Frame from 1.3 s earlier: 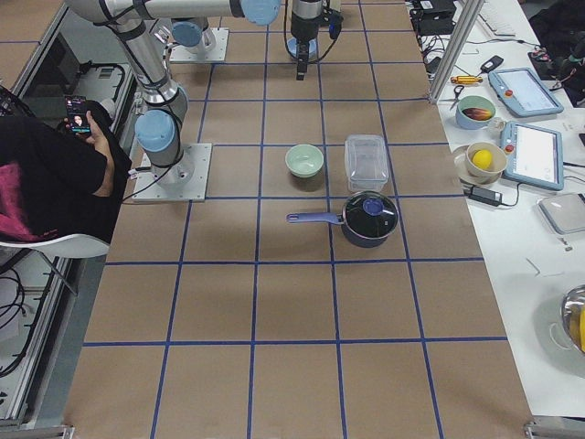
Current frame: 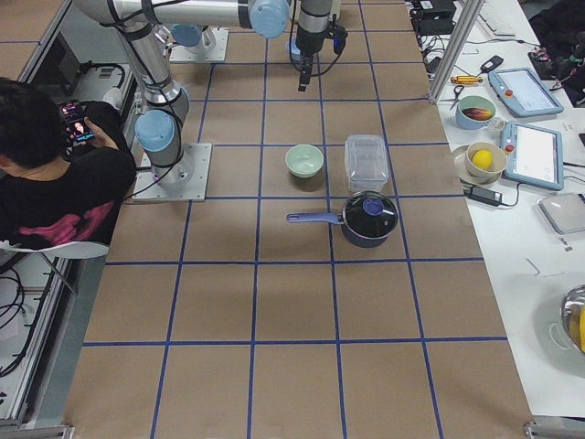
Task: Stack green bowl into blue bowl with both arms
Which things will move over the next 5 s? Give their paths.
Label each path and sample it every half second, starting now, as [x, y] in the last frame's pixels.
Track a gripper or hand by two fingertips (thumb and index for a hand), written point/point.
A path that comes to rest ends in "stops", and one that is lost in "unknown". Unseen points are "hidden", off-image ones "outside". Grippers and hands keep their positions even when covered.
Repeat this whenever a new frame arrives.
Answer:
green bowl: [304, 160] [304, 160] [304, 160] [304, 160] [304, 160] [308, 156] [313, 149] [318, 143] [320, 125] [321, 104] [322, 82]
blue bowl: [301, 48] [301, 48] [301, 48] [301, 48] [307, 48] hidden hidden hidden hidden hidden [319, 90]
left gripper: outside outside [301, 57]/[300, 60] [301, 57]/[300, 61] [308, 56]/[307, 59] [312, 64]/[311, 66] [315, 78]/[314, 79] [317, 91]/[317, 93] outside outside outside
right gripper: [302, 91]/[303, 87] [307, 128]/[310, 123] [313, 165]/[316, 159] [310, 182]/[315, 175] [307, 182]/[310, 178] [310, 176]/[313, 174] [317, 169]/[319, 166] [323, 162]/[326, 159] [325, 142]/[328, 140] [326, 118]/[328, 116] [327, 94]/[329, 93]
person's hand: [85, 118]/[80, 121] [87, 116]/[83, 120] [89, 114]/[85, 119] [88, 111]/[85, 117] [92, 112]/[84, 117] [95, 114]/[87, 118] [97, 115]/[90, 119] [99, 116]/[94, 120] stops

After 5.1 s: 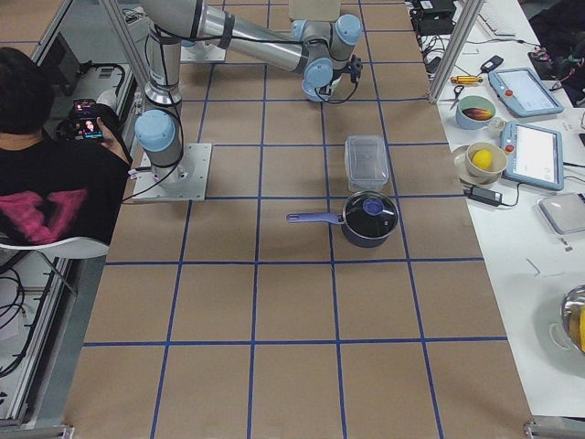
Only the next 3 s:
right gripper: [327, 91]/[329, 89] [326, 92]/[328, 90] [326, 93]/[328, 91] [324, 92]/[326, 89] [322, 89]/[325, 86] [319, 86]/[321, 82] [312, 82]/[314, 78]
person's hand: [98, 118]/[94, 122] outside outside outside outside [67, 112]/[76, 114] outside

